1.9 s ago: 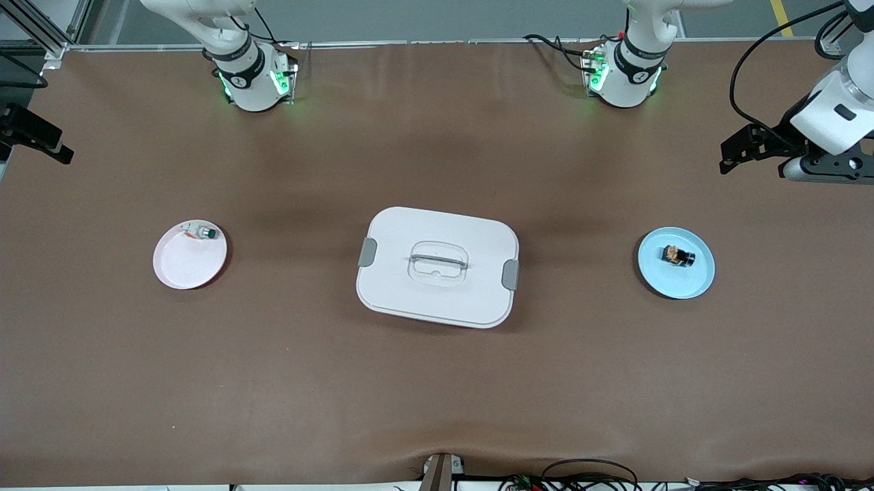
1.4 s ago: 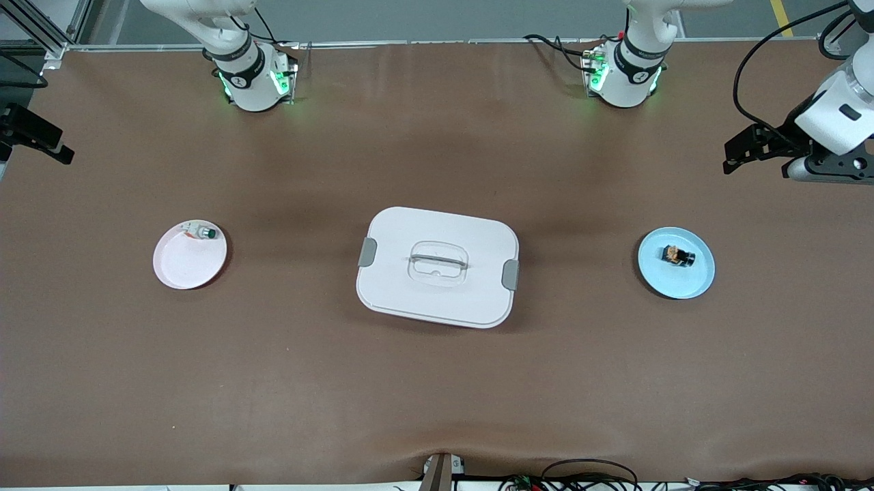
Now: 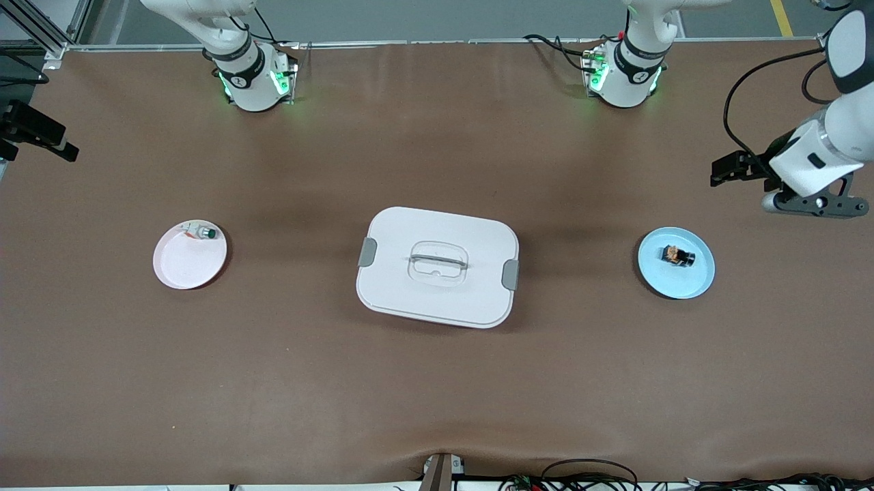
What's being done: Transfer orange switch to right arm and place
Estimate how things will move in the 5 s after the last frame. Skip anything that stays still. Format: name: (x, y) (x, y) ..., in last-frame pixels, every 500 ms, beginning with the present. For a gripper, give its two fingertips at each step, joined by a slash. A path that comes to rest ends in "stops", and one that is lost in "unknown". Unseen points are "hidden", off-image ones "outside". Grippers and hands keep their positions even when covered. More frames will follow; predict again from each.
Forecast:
robot's left gripper: (714, 183)/(763, 187) (702, 210)/(747, 216) (690, 229)/(732, 235) (684, 241)/(723, 250) (675, 247)/(713, 257) (668, 250)/(704, 261) (664, 249)/(699, 261) stops

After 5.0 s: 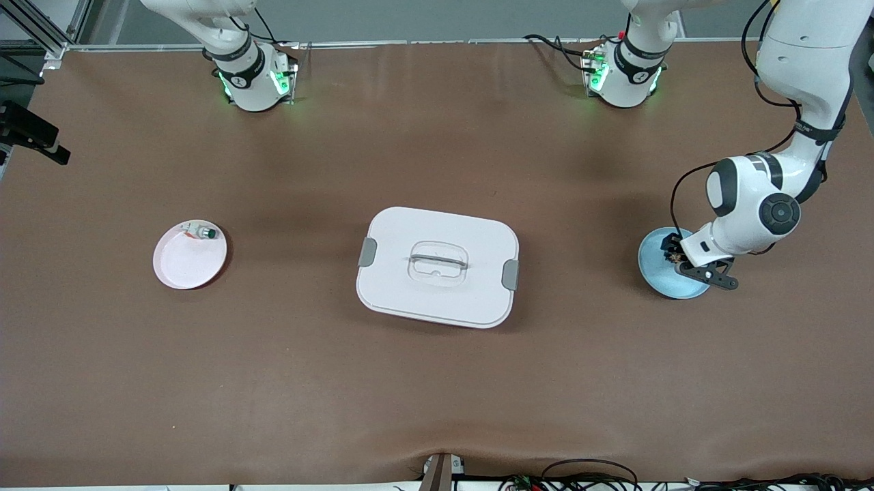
orange and black switch: (679, 255) (683, 254) (705, 241) (734, 219) (720, 176) (666, 135) (574, 109) (491, 105) (422, 111) (384, 127) (350, 143)
robot's left gripper: (668, 253)/(694, 262) (673, 254)/(699, 262) (694, 241)/(723, 248) (721, 214)/(753, 222) (731, 166)/(766, 174) (650, 131)/(686, 135) (556, 105)/(591, 105) (479, 104)/(508, 92) (412, 128)/(427, 98) (372, 161)/(375, 125) (345, 172)/(346, 136)
robot's right gripper: (5, 160)/(65, 159) (3, 163)/(63, 162) (2, 164)/(62, 163) outside/(59, 164) outside/(58, 164) outside/(43, 166) outside/(30, 164) outside/(4, 151) outside/(46, 132) (83, 134)/(115, 121) (150, 131)/(179, 117)

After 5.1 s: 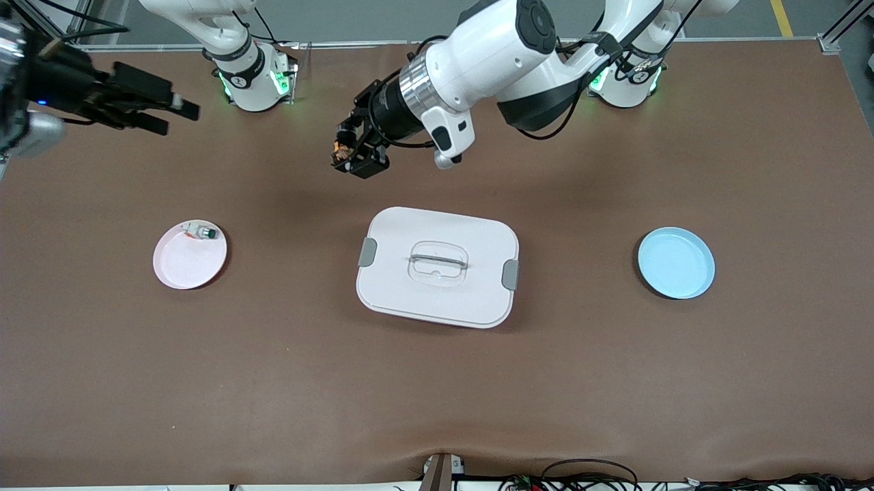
orange and black switch: (341, 147) (324, 138) (322, 138) (322, 138) (322, 138) (322, 138) (322, 138) (322, 138) (321, 138) (323, 141) (319, 148)
robot's left gripper: (339, 167)/(341, 132) (319, 158)/(322, 124) (319, 159)/(321, 124) (318, 158)/(321, 124) (317, 157)/(320, 123) (317, 158)/(321, 124) (318, 158)/(321, 124) (317, 158)/(321, 124) (317, 158)/(321, 124) (320, 162)/(325, 118) (322, 165)/(327, 121)
robot's right gripper: (168, 129)/(198, 114) (227, 132)/(256, 114) (261, 133)/(294, 111) (282, 137)/(316, 114) (298, 150)/(333, 128) (301, 157)/(336, 136) (312, 157)/(348, 136) (326, 155)/(345, 144) (331, 153)/(344, 146) (331, 156)/(344, 148) (326, 165)/(339, 156)

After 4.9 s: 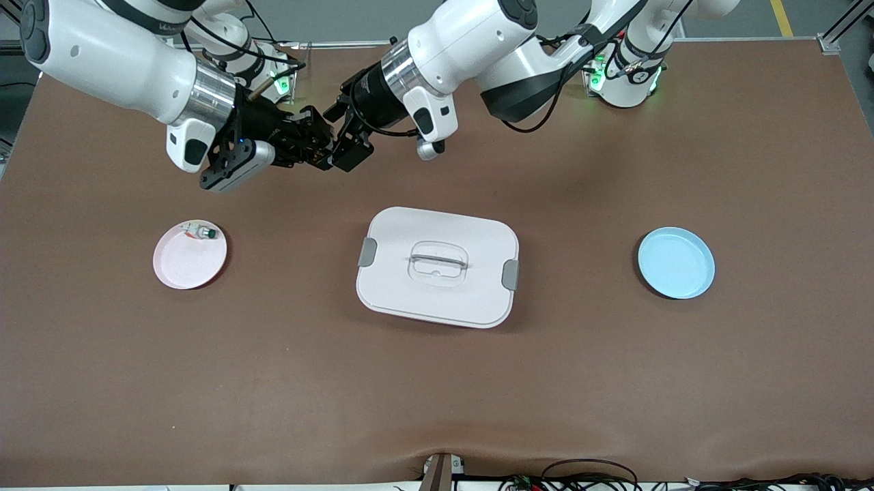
orange and black switch: (326, 145) (290, 165) (254, 185) (220, 203) (198, 223) (185, 236) (181, 243) (181, 249) (180, 255) stops
robot's left gripper: (321, 164)/(326, 120) (329, 172)/(332, 128) (352, 196)/(354, 153) (388, 213)/(391, 173) (431, 222)/(439, 186) (474, 233)/(483, 200) (503, 232)/(523, 206) (540, 227)/(573, 211) (590, 233)/(628, 226) (658, 234)/(701, 236) (719, 217)/(769, 220)
robot's right gripper: (328, 162)/(341, 154) (314, 179)/(327, 168) (261, 194)/(274, 181) (218, 208)/(228, 194) (198, 233)/(205, 219) (188, 240)/(193, 227) (179, 246)/(185, 234) (177, 251)/(182, 239) (183, 260)/(188, 249) (186, 265)/(190, 253) (189, 268)/(193, 257)

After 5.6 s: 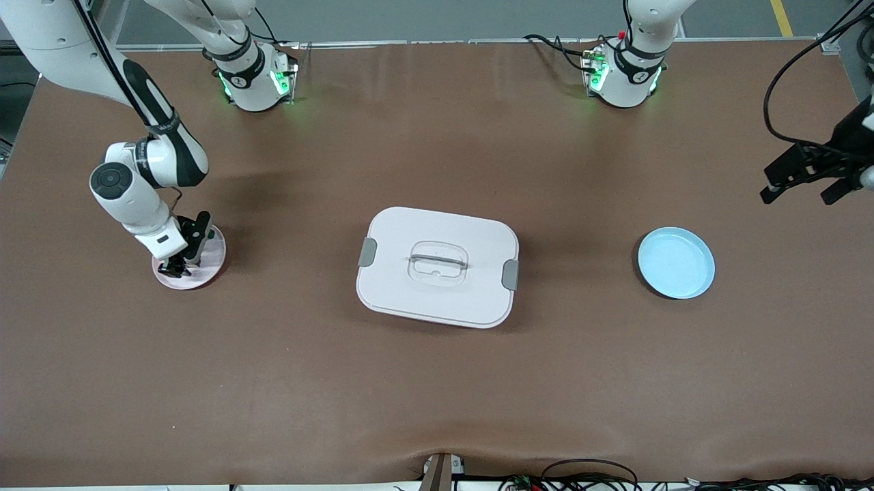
robot's left gripper: (766, 200)/(823, 201) (784, 203)/(842, 204) (768, 204)/(826, 206) (758, 205)/(814, 208) (748, 206)/(805, 209) (752, 210)/(811, 213) (739, 210)/(796, 210) (733, 182)/(790, 183) (725, 167)/(780, 168) (729, 160)/(785, 161) (734, 158)/(791, 158)
robot's right gripper: (183, 274)/(192, 253) (176, 282)/(188, 251) (167, 280)/(181, 248) (174, 271)/(190, 237) (171, 249)/(199, 219) (159, 227)/(197, 205) (150, 211)/(192, 193) (114, 206)/(161, 193) (96, 206)/(146, 194) (89, 205)/(139, 194) (83, 208)/(133, 197)

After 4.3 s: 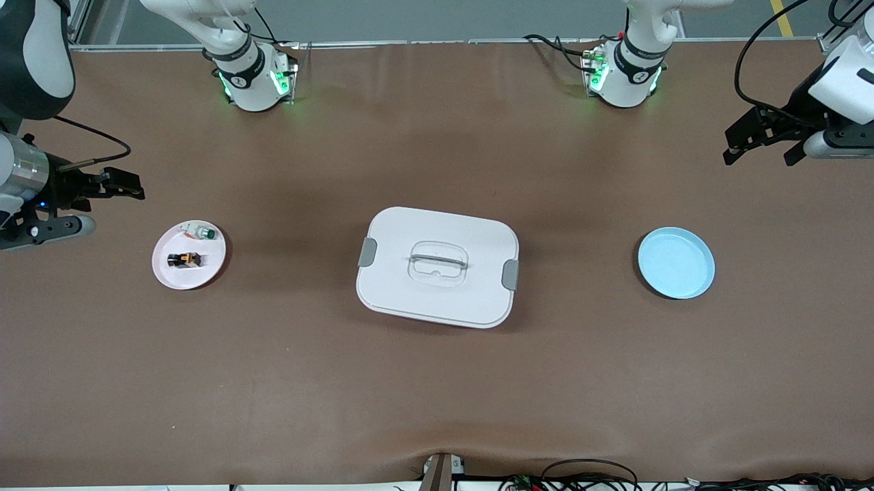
robot's right gripper: (90, 205)/(140, 194) (83, 206)/(133, 196) (71, 208)/(123, 198) (42, 200)/(95, 193) (30, 199)/(85, 192) (32, 193)/(87, 194) (29, 185)/(86, 186) (20, 180)/(74, 182) (12, 169)/(67, 170) stops

